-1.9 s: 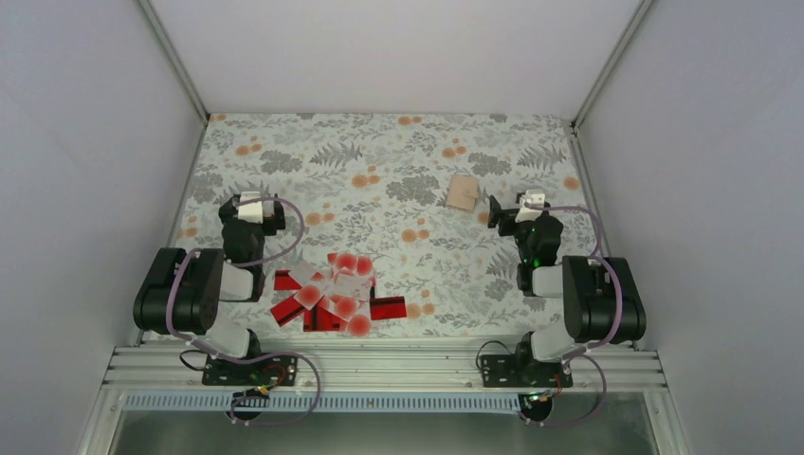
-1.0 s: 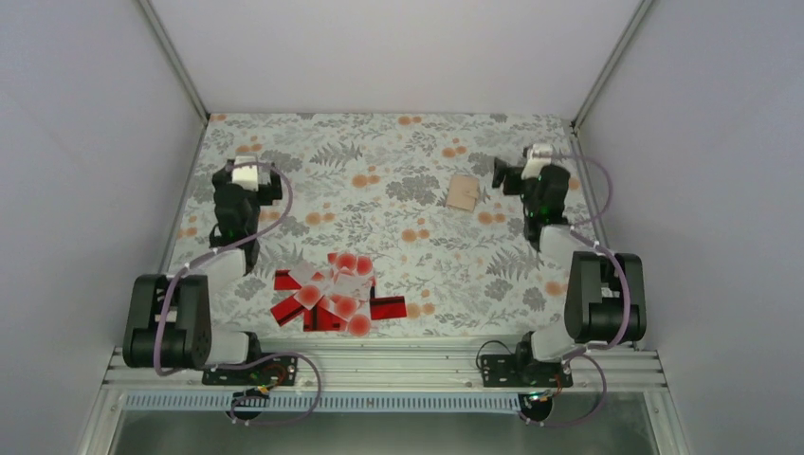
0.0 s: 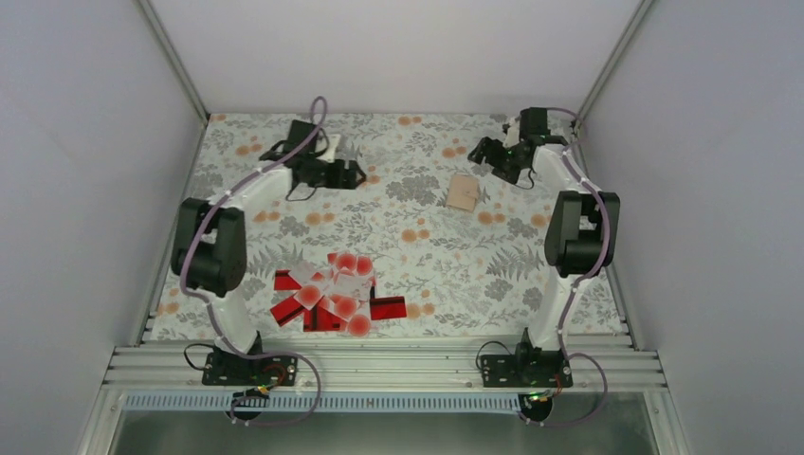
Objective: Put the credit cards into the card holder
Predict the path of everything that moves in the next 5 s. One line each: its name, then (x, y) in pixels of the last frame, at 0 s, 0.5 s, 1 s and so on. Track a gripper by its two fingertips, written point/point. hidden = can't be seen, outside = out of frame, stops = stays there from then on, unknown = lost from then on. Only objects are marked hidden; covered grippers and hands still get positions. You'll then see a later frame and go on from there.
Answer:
tan card holder with blue lining: (462, 192) (462, 192) (461, 192) (459, 192) (459, 192) (463, 169) (458, 122) (454, 91) (444, 90) (413, 110) (412, 108)
robot's left gripper: (338, 177)/(365, 177) (418, 176)/(440, 177) (434, 194)/(456, 193) (440, 196)/(455, 194) (445, 197)/(446, 197) (454, 169)/(455, 169) (436, 116)/(438, 116) (436, 101)/(438, 101) (399, 106)/(415, 111) (393, 106)/(394, 113) (399, 107)/(399, 108)
robot's right gripper: (470, 157)/(494, 172) (465, 184)/(485, 196) (461, 192)/(476, 202) (459, 197)/(467, 203) (459, 204)/(465, 209) (460, 178)/(482, 195) (463, 133)/(470, 143) (446, 109)/(447, 110) (439, 112)/(439, 112) (411, 135)/(410, 134) (403, 131)/(407, 122)

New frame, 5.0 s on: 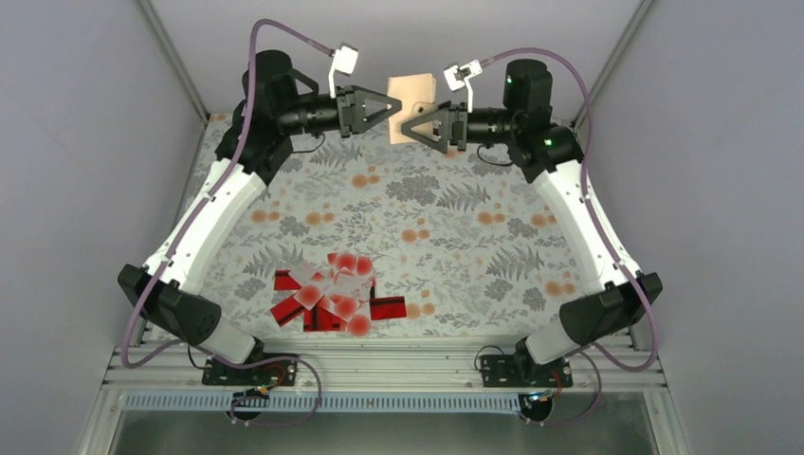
tan card holder with blue lining: (412, 108) (397, 121) (413, 133) (416, 134) (416, 138) (411, 134) (404, 134) (409, 134) (423, 136) (434, 138) (436, 140)
robot's left gripper: (398, 104)/(398, 105) (388, 117)/(390, 117) (405, 129)/(407, 129) (409, 131)/(411, 131) (409, 135)/(411, 135) (408, 132)/(410, 133) (391, 129)/(392, 129) (390, 129)/(391, 129) (409, 130)/(408, 131) (420, 132)/(419, 133) (423, 134)/(422, 135)
robot's right gripper: (403, 130)/(410, 121) (434, 130)/(454, 131) (413, 132)/(431, 138) (418, 132)/(431, 138) (428, 142)/(430, 142) (435, 149)/(437, 150) (461, 170)/(483, 179) (450, 150)/(457, 149) (461, 126)/(461, 119) stops

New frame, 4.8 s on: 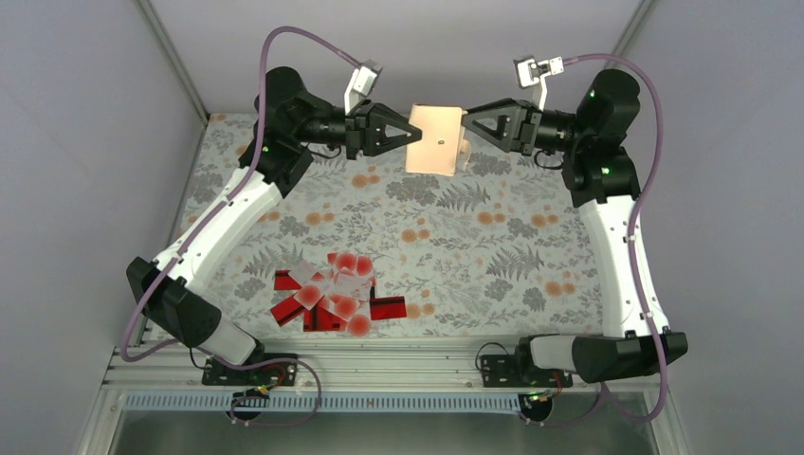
tan card holder with blue lining: (435, 140) (440, 142) (436, 149) (441, 170) (447, 210) (444, 215) (435, 215) (427, 221) (426, 233) (424, 242) (420, 246)
robot's left gripper: (421, 133)/(420, 134) (426, 136)/(426, 137) (427, 133)/(426, 137) (397, 139)/(426, 146) (418, 179)/(449, 193) (422, 188)/(447, 199) (418, 204)/(419, 205) (412, 204)/(413, 204) (413, 213)/(414, 213) (410, 230)/(411, 229) (404, 233)/(409, 231)
robot's right gripper: (464, 120)/(463, 116) (458, 129)/(456, 125) (454, 131)/(454, 130) (451, 160)/(452, 161) (457, 205)/(458, 206) (452, 202)/(454, 203) (446, 204)/(448, 205) (454, 214)/(463, 219) (452, 205)/(460, 210) (434, 223)/(441, 228) (429, 242)/(436, 247)

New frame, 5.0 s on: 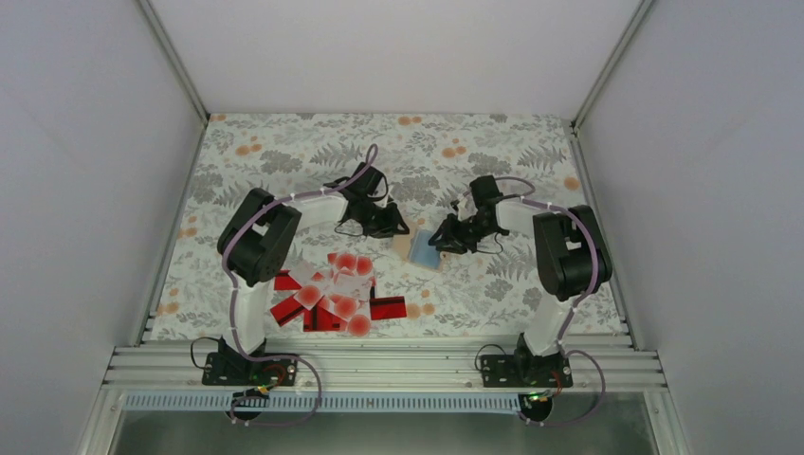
robot's left gripper: (403, 233)/(408, 232) (388, 235)/(395, 235) (386, 234)/(393, 235) (379, 231)/(388, 232) (361, 224)/(382, 237) (337, 254)/(358, 261) (333, 276)/(347, 278) (335, 292)/(339, 292) (334, 295)/(338, 296) (335, 295)/(339, 295) (343, 276)/(348, 277)
robot's right gripper: (430, 243)/(437, 248) (430, 244)/(437, 248) (421, 224)/(429, 228) (401, 238)/(408, 242) (401, 234)/(409, 237) (391, 236)/(406, 235) (373, 266)/(390, 264) (362, 275)/(378, 273) (354, 278)/(370, 276) (351, 277)/(367, 273) (354, 285)/(369, 282)

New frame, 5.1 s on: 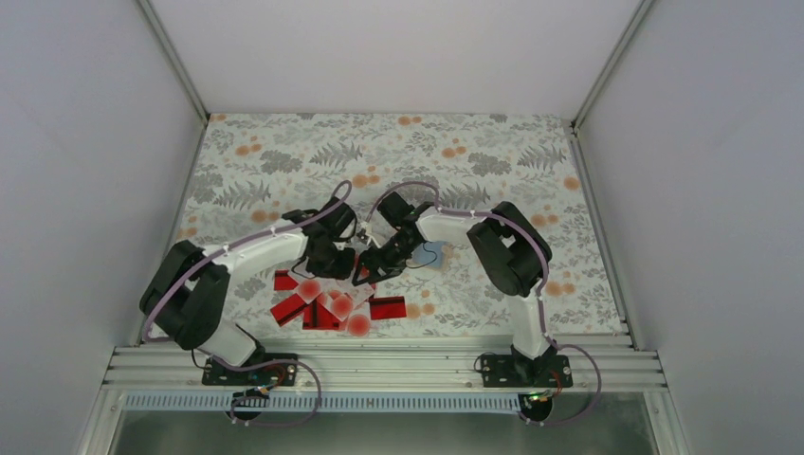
white card with red circles: (313, 285) (313, 285) (313, 285) (314, 284) (314, 284) (315, 283) (315, 282) (315, 281) (316, 279) (321, 276) (327, 272)
robot's left gripper: (342, 275)/(348, 275) (337, 293)/(342, 293) (339, 293)/(344, 294) (341, 292)/(345, 293) (344, 291)/(349, 291) (351, 290)/(354, 290) (352, 289)/(355, 289) (352, 289)/(355, 289) (353, 289)/(355, 289) (363, 284)/(365, 284) (350, 271)/(361, 271)

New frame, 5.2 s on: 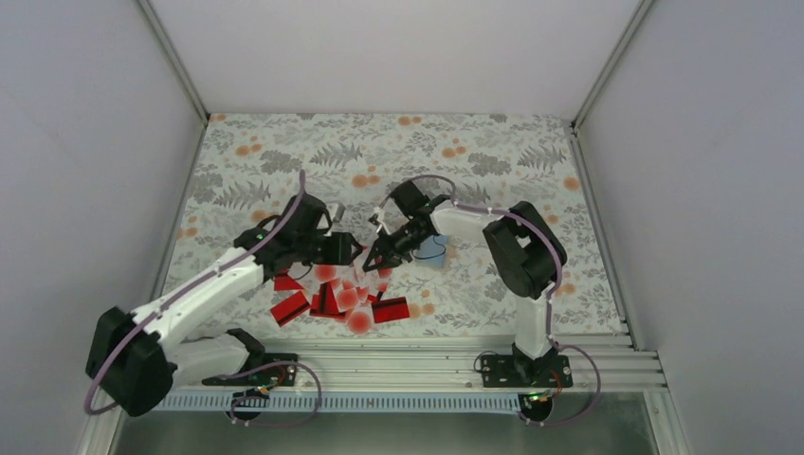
pale white credit card: (368, 275) (367, 235) (365, 194) (362, 172) (361, 166) (361, 168) (361, 168) (386, 193) (408, 220) (411, 228) (413, 234)
robot's left gripper: (342, 249)/(360, 249) (326, 221)/(347, 219) (330, 203)/(346, 193) (350, 189)/(355, 181) (355, 182)/(357, 176) (356, 176)/(356, 173) (356, 175)/(356, 175) (375, 191)/(376, 191) (404, 227)/(404, 227) (412, 236)/(412, 236) (409, 240)/(410, 240)
robot's right gripper: (365, 269)/(366, 269) (358, 229)/(358, 230) (364, 189)/(364, 190) (361, 174)/(361, 175) (360, 168)/(360, 169) (360, 170)/(360, 171) (360, 169)/(361, 173) (424, 181)/(442, 192) (445, 244)/(461, 254) (449, 247)/(462, 258) (451, 247)/(462, 257)

